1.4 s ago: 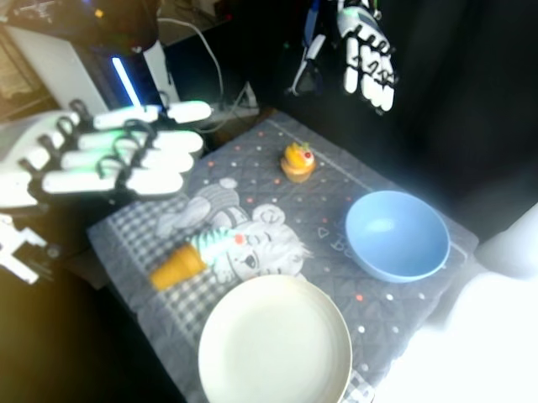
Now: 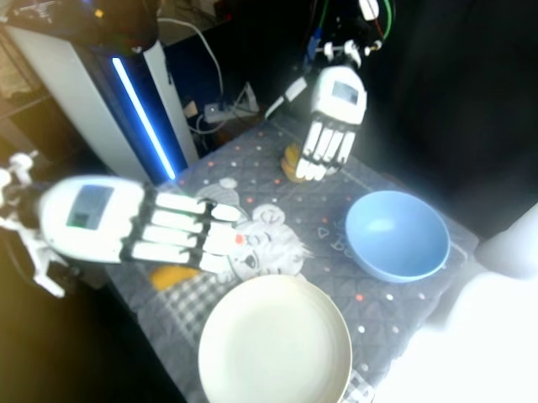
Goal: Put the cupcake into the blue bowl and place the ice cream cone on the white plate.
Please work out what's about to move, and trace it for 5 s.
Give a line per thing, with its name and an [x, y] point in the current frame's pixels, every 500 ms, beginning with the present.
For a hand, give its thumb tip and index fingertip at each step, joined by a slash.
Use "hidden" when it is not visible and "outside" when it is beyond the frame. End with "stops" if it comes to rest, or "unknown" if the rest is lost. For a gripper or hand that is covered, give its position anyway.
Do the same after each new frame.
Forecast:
yellow-frosted cupcake: [298, 162] [298, 162] [298, 162] [298, 161] [300, 160] [301, 156] [316, 133] [332, 110] [364, 128] [407, 175] [415, 207]
mint ice cream cone: [193, 257] [193, 257] [193, 257] [193, 256] [192, 254] [191, 254] [199, 238] [207, 223] [234, 244] [275, 291] [293, 323]
left robot hand: [189, 218]/[240, 215] [189, 228]/[240, 231] [189, 237]/[240, 247] [185, 243]/[229, 254] [180, 247]/[215, 259] [180, 247]/[208, 262] [184, 235]/[222, 251] [188, 223]/[236, 240] [214, 242]/[265, 264] [256, 282]/[306, 313] [276, 311]/[320, 346]
right robot hand: [266, 118]/[299, 176] [268, 123]/[298, 181] [270, 129]/[297, 186] [276, 138]/[291, 185] [281, 146]/[286, 181] [281, 148]/[288, 171] [292, 125]/[303, 147] [302, 103]/[318, 122] [329, 124]/[354, 144] [366, 174]/[403, 196] [373, 208]/[411, 229]

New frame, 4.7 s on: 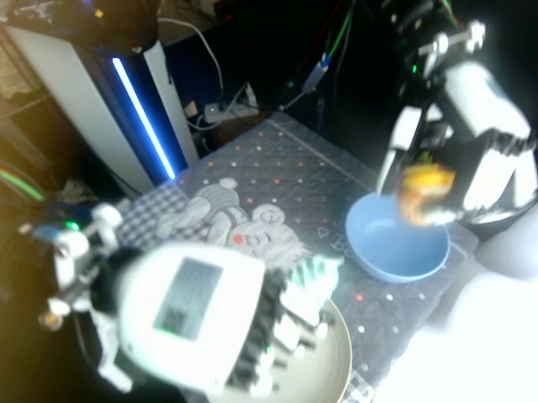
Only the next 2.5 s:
yellow-frosted cupcake: [425, 193] [410, 213] [398, 217] [397, 228] [391, 245] [394, 241]
mint ice cream cone: [291, 309] [294, 327] [293, 326] [292, 350] [304, 378] [306, 386]
left robot hand: [273, 298]/[322, 332] [277, 314]/[319, 350] [276, 312]/[318, 348] [274, 285]/[359, 337] [271, 276]/[377, 334] [256, 241]/[364, 271]
right robot hand: [381, 194]/[423, 217] [369, 214]/[405, 233] [361, 217]/[393, 238] [357, 219]/[417, 266] [351, 219]/[423, 278] [350, 181]/[448, 231]

